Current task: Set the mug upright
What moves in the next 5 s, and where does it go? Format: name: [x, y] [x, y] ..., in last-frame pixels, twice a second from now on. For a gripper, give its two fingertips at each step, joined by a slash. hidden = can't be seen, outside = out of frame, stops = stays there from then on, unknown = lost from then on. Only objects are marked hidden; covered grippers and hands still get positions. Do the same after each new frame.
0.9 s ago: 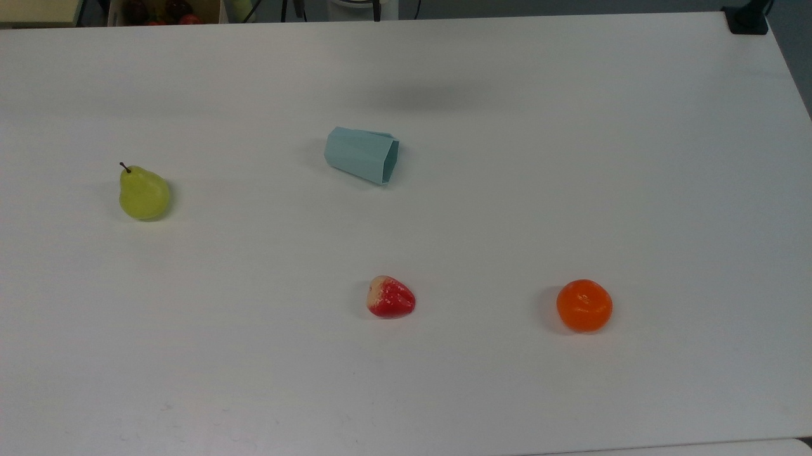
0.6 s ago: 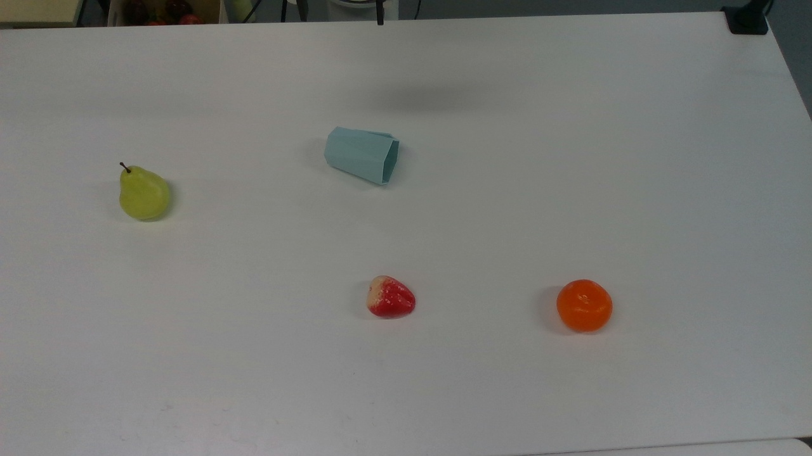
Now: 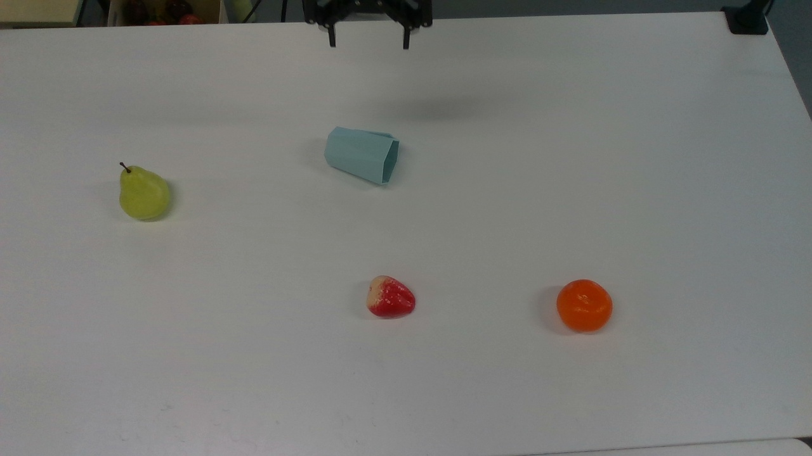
teal faceted mug: [363, 155] [363, 155] [363, 155] [360, 153] [356, 150] [356, 141] [376, 138] [432, 165] [442, 180] stops
gripper: [335, 40]/[401, 43] [356, 88]/[412, 103] [370, 135]/[418, 155] [346, 131]/[386, 153] [337, 138]/[361, 152] [337, 132]/[341, 135] [351, 126]/[356, 128] [406, 170]/[412, 171] [413, 181]/[422, 181] [378, 159]/[429, 160] [330, 83]/[395, 91]

